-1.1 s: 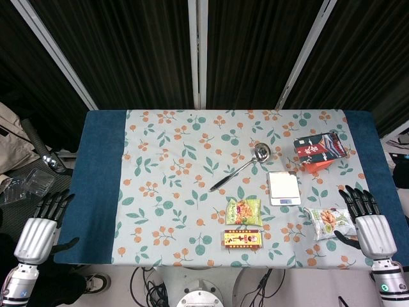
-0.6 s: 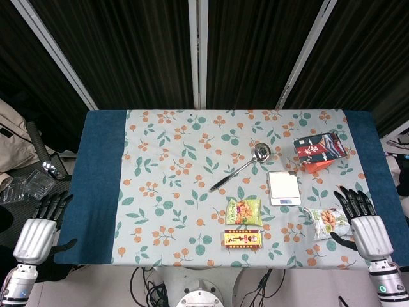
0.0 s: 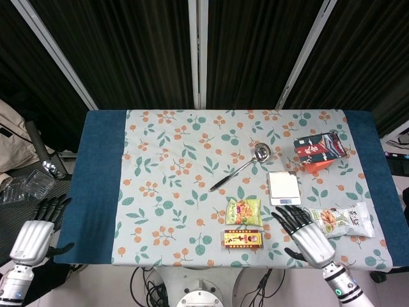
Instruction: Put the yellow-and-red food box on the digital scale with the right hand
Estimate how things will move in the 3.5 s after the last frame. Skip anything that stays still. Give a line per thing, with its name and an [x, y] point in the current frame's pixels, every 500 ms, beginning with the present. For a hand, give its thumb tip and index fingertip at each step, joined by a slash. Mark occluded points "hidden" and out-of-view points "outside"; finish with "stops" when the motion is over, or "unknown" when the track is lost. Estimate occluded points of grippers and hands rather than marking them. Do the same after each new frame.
yellow-and-red food box: [243, 239] [243, 239] [243, 239] [244, 240] [254, 222] [271, 196] [277, 182] [281, 182]
left hand: [73, 244]/[71, 198] [65, 246]/[60, 200] [61, 247]/[54, 201] [60, 248]/[52, 202] [60, 248]/[53, 202] [61, 247]/[54, 202] [61, 246]/[54, 201] [62, 245]/[57, 200]
right hand: [285, 249]/[271, 213] [259, 251]/[241, 222] [248, 252]/[230, 226] [246, 251]/[231, 228] [257, 234]/[246, 213] [273, 208]/[264, 187] [279, 193]/[271, 172] [282, 191]/[275, 171]

